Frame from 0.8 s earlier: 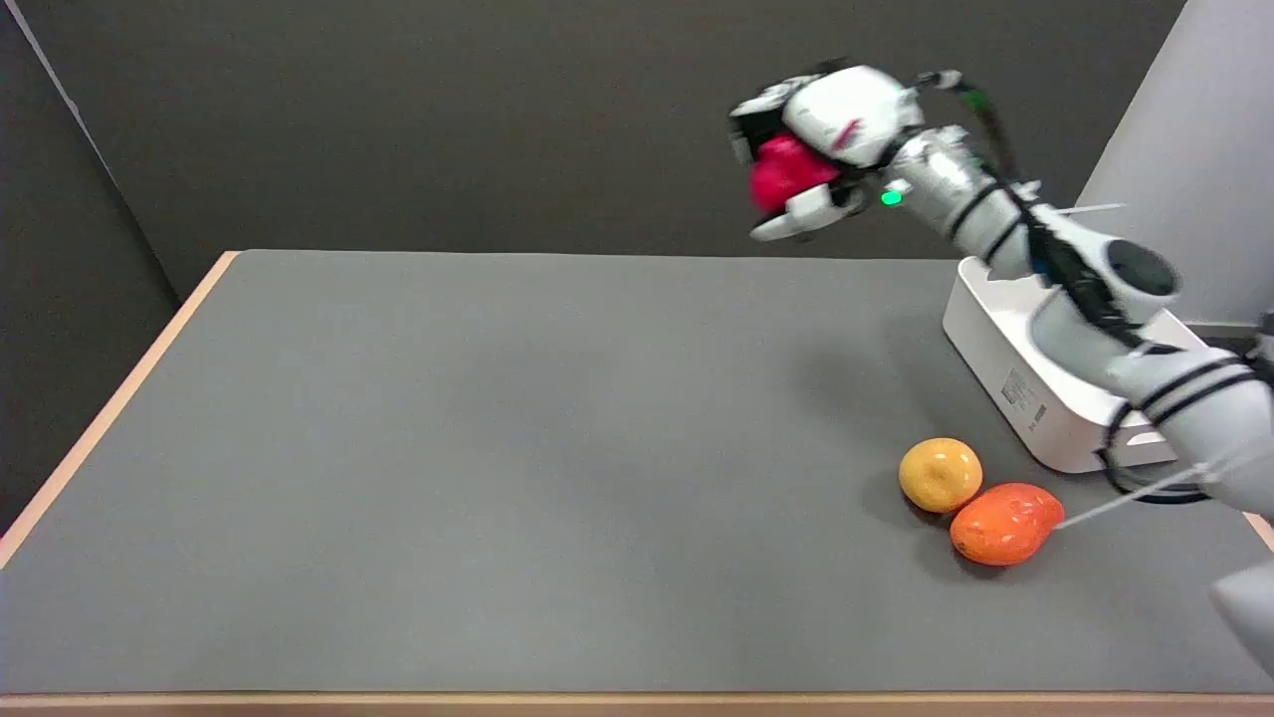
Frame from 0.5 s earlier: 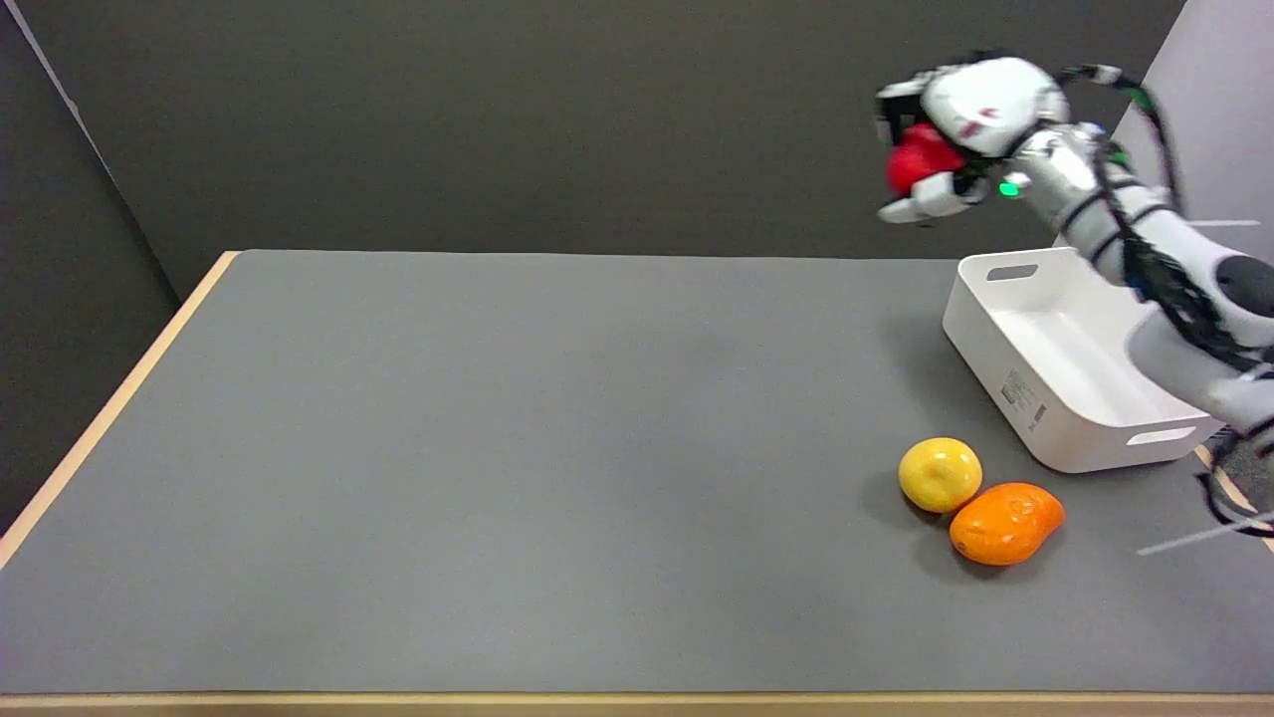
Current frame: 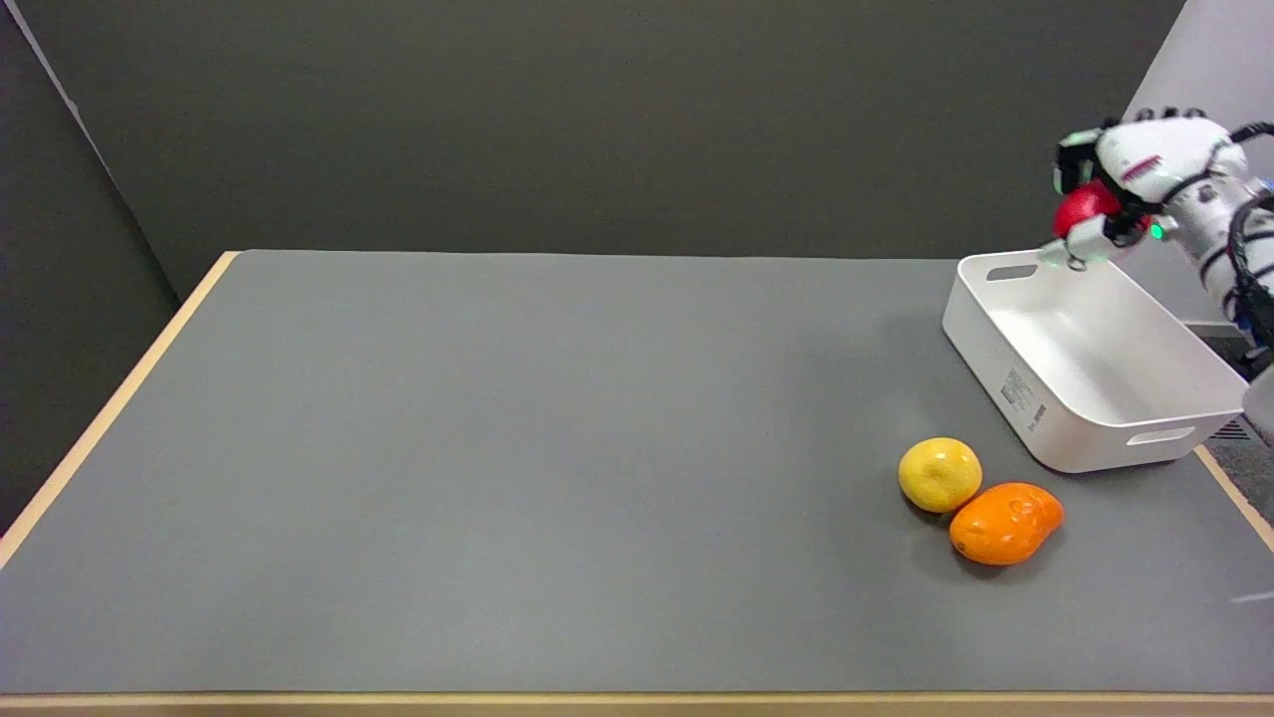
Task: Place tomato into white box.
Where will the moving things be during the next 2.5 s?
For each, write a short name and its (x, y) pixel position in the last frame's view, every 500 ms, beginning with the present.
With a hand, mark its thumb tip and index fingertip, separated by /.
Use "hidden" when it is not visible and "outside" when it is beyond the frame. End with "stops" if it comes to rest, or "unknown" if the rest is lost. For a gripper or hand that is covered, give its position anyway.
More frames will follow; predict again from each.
red tomato: (1091, 217) (1112, 277) (1080, 313) (1060, 318) stops
white five-fingered robot hand: (1041, 253)/(1063, 187) (1060, 306)/(1083, 244) (1041, 306)/(1080, 226) (1005, 281)/(1065, 188) (955, 226)/(1009, 134) (916, 179)/(959, 88)

